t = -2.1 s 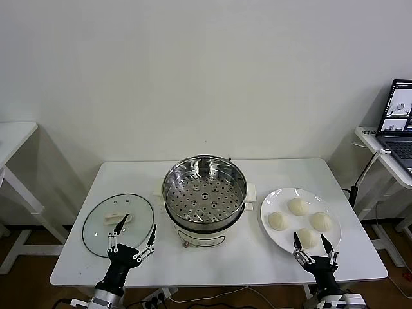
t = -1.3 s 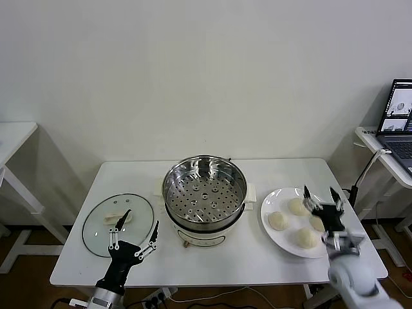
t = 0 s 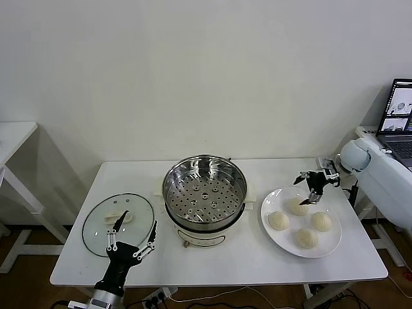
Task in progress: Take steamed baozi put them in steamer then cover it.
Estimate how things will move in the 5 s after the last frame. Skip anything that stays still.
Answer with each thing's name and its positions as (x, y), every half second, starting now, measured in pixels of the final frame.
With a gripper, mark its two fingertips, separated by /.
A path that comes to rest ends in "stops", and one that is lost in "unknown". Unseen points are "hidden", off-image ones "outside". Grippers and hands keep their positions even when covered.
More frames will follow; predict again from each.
white baozi: (298, 206) (298, 206) (297, 206) (294, 196) (262, 177) (223, 156) (206, 170) (202, 176) (201, 178) stops
robot's left gripper: (126, 211)/(156, 221) (125, 212)/(155, 222) (122, 212)/(152, 221) (120, 209)/(151, 219) (123, 207)/(154, 217) (123, 207)/(155, 217) (124, 208)/(155, 218) (122, 208)/(154, 218) (117, 205)/(149, 215) stops
robot's right gripper: (301, 187)/(307, 207) (302, 194)/(309, 214) (298, 197)/(304, 214) (291, 184)/(298, 200) (249, 148)/(264, 161) (211, 155)/(230, 160) (197, 171)/(215, 173) (193, 178)/(213, 179) (199, 166)/(222, 172) (258, 157)/(275, 175) (279, 196)/(290, 217)

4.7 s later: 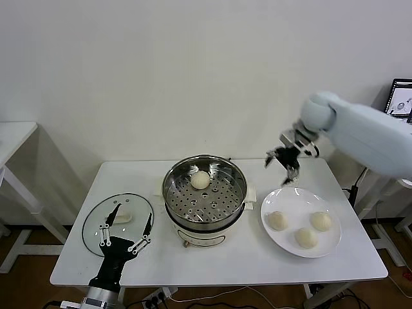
white baozi: (278, 221) (278, 221) (278, 221) (267, 212) (249, 197) (231, 182) (206, 184) (188, 195) (185, 200) stops
robot's left gripper: (118, 204)/(151, 214) (117, 205)/(149, 214) (114, 205)/(147, 214) (113, 205)/(146, 214) (114, 202)/(147, 211) (115, 200)/(148, 209) (112, 197)/(145, 206) (109, 198)/(142, 206) (106, 197)/(140, 205) (109, 196)/(143, 205) (111, 200)/(145, 209)
robot's right gripper: (273, 175)/(287, 195) (280, 203)/(289, 225) (277, 208)/(284, 230) (277, 211)/(283, 228) (276, 182)/(283, 198) (233, 166)/(244, 181) (196, 182)/(206, 196) (183, 191)/(193, 204) (179, 188)/(193, 207) (221, 170)/(236, 190) (295, 194)/(311, 215)

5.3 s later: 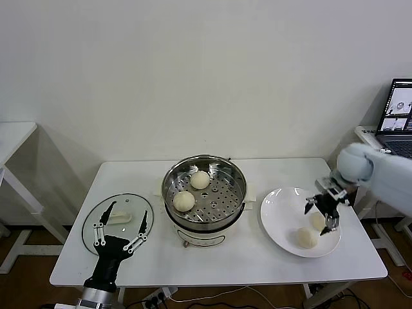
white baozi: (306, 238) (306, 238) (304, 236) (288, 207) (248, 179) (221, 189) (217, 205) (216, 212) stops
robot's left gripper: (112, 202)/(146, 211) (109, 202)/(143, 210) (108, 202)/(142, 211) (109, 201)/(143, 210) (110, 201)/(144, 210) (108, 199)/(142, 208) (106, 200)/(141, 208) (104, 198)/(139, 207) (104, 197)/(139, 206) (107, 196)/(141, 205) (109, 195)/(144, 205)
robot's right gripper: (309, 216)/(324, 238) (306, 226)/(319, 248) (301, 228)/(311, 247) (287, 203)/(298, 219) (233, 165)/(251, 175) (210, 193)/(230, 194) (208, 210)/(228, 208) (207, 213)/(231, 209) (208, 187)/(234, 189) (264, 153)/(280, 173) (318, 186)/(327, 208)

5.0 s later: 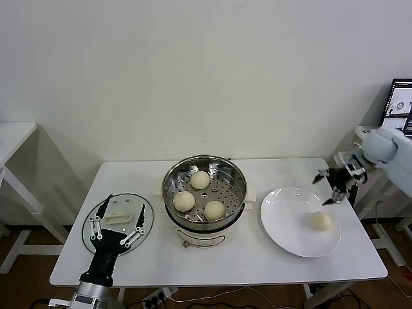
white baozi: (321, 221) (321, 221) (321, 221) (318, 215) (302, 186) (257, 176) (230, 179) (224, 188) stops
robot's left gripper: (109, 195)/(144, 205) (109, 197)/(143, 206) (106, 197)/(141, 206) (105, 196)/(140, 204) (106, 192)/(141, 201) (106, 191)/(141, 200) (105, 191)/(140, 200) (104, 191)/(139, 199) (99, 190)/(135, 198) (95, 188)/(131, 195) (90, 182)/(127, 191)
robot's right gripper: (318, 186)/(327, 208) (325, 207)/(332, 229) (321, 209)/(327, 229) (320, 209)/(325, 225) (301, 177)/(308, 192) (251, 161)/(261, 176) (226, 173)/(236, 187) (222, 180)/(232, 194) (222, 176)/(235, 194) (212, 161)/(224, 182) (226, 109)/(215, 133)

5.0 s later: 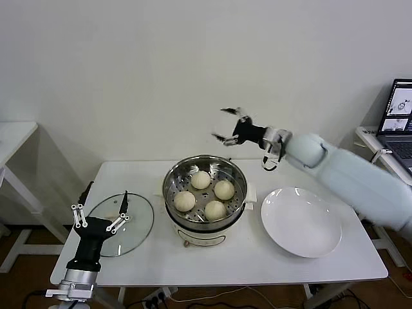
glass lid with white handle: (118, 225) (118, 225) (118, 225) (118, 225) (118, 225) (118, 225) (118, 225) (118, 225) (118, 224) (107, 205) (110, 175)
robot's left gripper: (90, 182)/(127, 191) (89, 183)/(121, 194) (97, 203)/(116, 217) (105, 213)/(117, 227) (106, 206)/(116, 219) (108, 202)/(117, 215) (111, 199)/(119, 212) (113, 199)/(120, 210) (116, 204)/(117, 207) (103, 195)/(105, 197) (90, 151)/(93, 153)
robot's right gripper: (226, 109)/(215, 133) (290, 125)/(265, 136) (308, 173)/(283, 176) (307, 190)/(281, 191) (306, 196)/(281, 197) (306, 197)/(281, 198) (306, 197)/(280, 199) stops

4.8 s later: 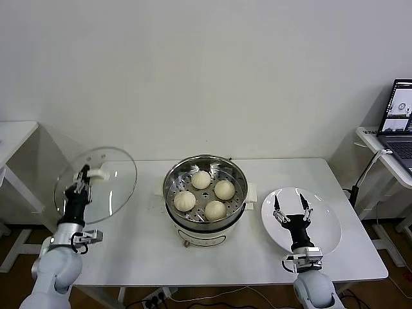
glass lid with white handle: (95, 185) (137, 166) (174, 173) (202, 180) (204, 183) (205, 185) stops
robot's left gripper: (87, 167)/(89, 169) (128, 139)/(130, 141) (183, 149)/(185, 151) (199, 154)/(200, 157) (204, 157)/(204, 160) (206, 160)/(206, 163) (207, 162)/(207, 164) (206, 162)/(206, 165) (206, 163)/(206, 166) (205, 158)/(206, 171) (200, 159)/(202, 179)

